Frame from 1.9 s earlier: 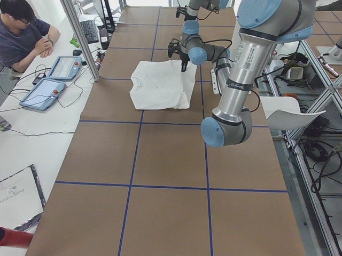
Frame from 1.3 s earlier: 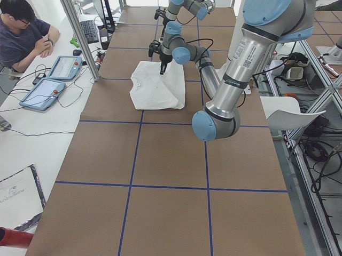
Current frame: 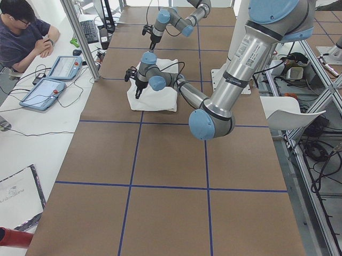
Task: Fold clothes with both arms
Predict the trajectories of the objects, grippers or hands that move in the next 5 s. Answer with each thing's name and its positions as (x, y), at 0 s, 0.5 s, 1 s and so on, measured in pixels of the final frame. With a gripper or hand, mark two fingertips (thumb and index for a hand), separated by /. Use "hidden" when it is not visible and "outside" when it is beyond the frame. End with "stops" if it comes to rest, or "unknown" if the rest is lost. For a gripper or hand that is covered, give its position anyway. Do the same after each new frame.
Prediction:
white shirt: (153, 86) (153, 86) (153, 86) (153, 86) (153, 86) (153, 86) (153, 86) (152, 87) (146, 91) (137, 96) (131, 100)
robot's left gripper: (137, 98)/(137, 98) (139, 100)/(139, 99) (139, 101)/(140, 99) (139, 101)/(145, 92) (155, 107)/(160, 96) (168, 111)/(172, 100) (173, 109)/(176, 102) (171, 106)/(171, 105) (148, 115)/(149, 115) (120, 117)/(121, 117) (105, 117)/(106, 116)
robot's right gripper: (150, 54)/(150, 53) (151, 53)/(151, 53) (151, 52)/(151, 51) (146, 44)/(149, 38) (143, 39)/(145, 33) (143, 39)/(145, 33) (143, 39)/(145, 33) (143, 39)/(145, 33) (143, 39)/(145, 33) (143, 41)/(145, 35) (145, 51)/(149, 46)

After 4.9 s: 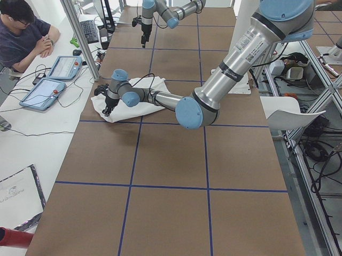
white shirt: (131, 100) (131, 101) (131, 102) (131, 102) (131, 102) (131, 102) (140, 96) (148, 90) (153, 87) stops
robot's left gripper: (107, 118)/(108, 117) (104, 117)/(111, 110) (104, 118)/(113, 109) (104, 118)/(113, 109) (104, 118)/(113, 109) (105, 118)/(113, 109) (104, 118)/(113, 109) (105, 118)/(113, 109) (105, 119)/(113, 110) (105, 118)/(113, 109) (107, 116)/(115, 107)
robot's right gripper: (144, 48)/(148, 42) (146, 62)/(151, 57) (145, 75)/(152, 70) (149, 79)/(156, 74) (151, 80)/(158, 76) (153, 80)/(156, 78) (155, 79)/(155, 79) (162, 71)/(162, 70) (178, 66)/(178, 65) (180, 67)/(182, 65) (166, 60)/(171, 54)

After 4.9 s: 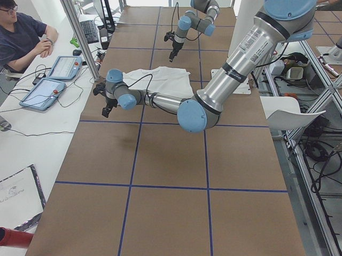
human hand on the left: (46, 41)/(51, 44) (46, 39)/(51, 43) (45, 38)/(50, 43) (45, 38)/(50, 43) (45, 40)/(50, 44) (45, 39)/(50, 43) (45, 38)/(51, 43) (45, 38)/(51, 43) (45, 39)/(51, 43) (44, 42)/(48, 45) (43, 48)/(47, 53)
robot's right gripper: (171, 62)/(175, 57) (152, 60)/(157, 53) (140, 66)/(145, 59) (133, 71)/(138, 65) (134, 77)/(139, 70) (133, 79)/(137, 71) (134, 81)/(137, 73) (135, 80)/(137, 72) (135, 77)/(136, 68) (136, 67)/(136, 57) (139, 62)/(138, 52)

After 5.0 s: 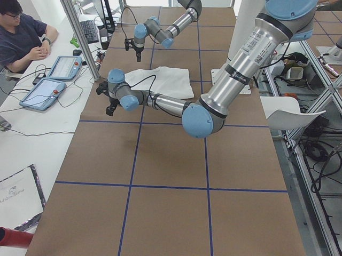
robot's left gripper: (112, 115)/(120, 105) (125, 109)/(132, 98) (155, 102)/(160, 90) (178, 100)/(180, 88) (189, 98)/(188, 87) (191, 97)/(190, 90) (190, 99)/(190, 92) (190, 95)/(190, 95) (190, 92)/(190, 92) (191, 87)/(191, 87) (191, 86)/(191, 86)
robot's right gripper: (139, 62)/(138, 52) (146, 55)/(147, 47) (158, 45)/(159, 39) (166, 43)/(168, 40) (167, 44)/(170, 40) (167, 44)/(170, 40) (168, 44)/(170, 40) (168, 44)/(171, 41) (173, 50)/(178, 47) (178, 61)/(185, 57) (182, 66)/(189, 63)

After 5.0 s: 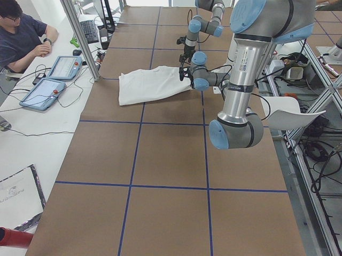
white shirt: (153, 84) (153, 84) (153, 84) (153, 84) (154, 84) (154, 84) (154, 84) (161, 83) (168, 81) (171, 81) (165, 81)
robot's left gripper: (191, 86)/(191, 86) (191, 85)/(191, 85) (191, 85)/(191, 84) (191, 84)/(191, 84) (191, 84)/(191, 84) (191, 84)/(191, 84) (191, 84)/(191, 84) (192, 83)/(192, 83) (200, 75)/(200, 75) (196, 71)/(196, 71) (170, 77)/(170, 76)
robot's right gripper: (182, 66)/(189, 63) (182, 68)/(188, 65) (181, 69)/(188, 65) (181, 69)/(187, 66) (181, 71)/(187, 68) (181, 71)/(187, 68) (184, 70)/(184, 69) (185, 66)/(185, 65) (194, 55)/(194, 55) (192, 51)/(193, 50) (174, 55)/(174, 55)

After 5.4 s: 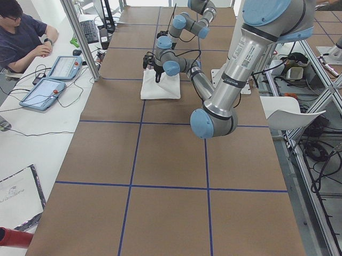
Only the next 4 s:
white shirt: (161, 82) (156, 82) (152, 82) stops
robot's left gripper: (157, 82)/(157, 82) (148, 82)/(148, 82) (139, 89)/(139, 88) (137, 92)/(138, 87) (142, 96)/(145, 86) (143, 100)/(147, 92) (129, 99)/(133, 91) (122, 96)/(126, 87) (119, 95)/(125, 87)
robot's right gripper: (163, 62)/(163, 62) (154, 59)/(155, 59) (150, 62)/(151, 62) (145, 61)/(150, 58) (146, 60)/(152, 55) (146, 59)/(152, 55) (147, 60)/(153, 55) (149, 62)/(154, 57) (148, 56)/(152, 50)

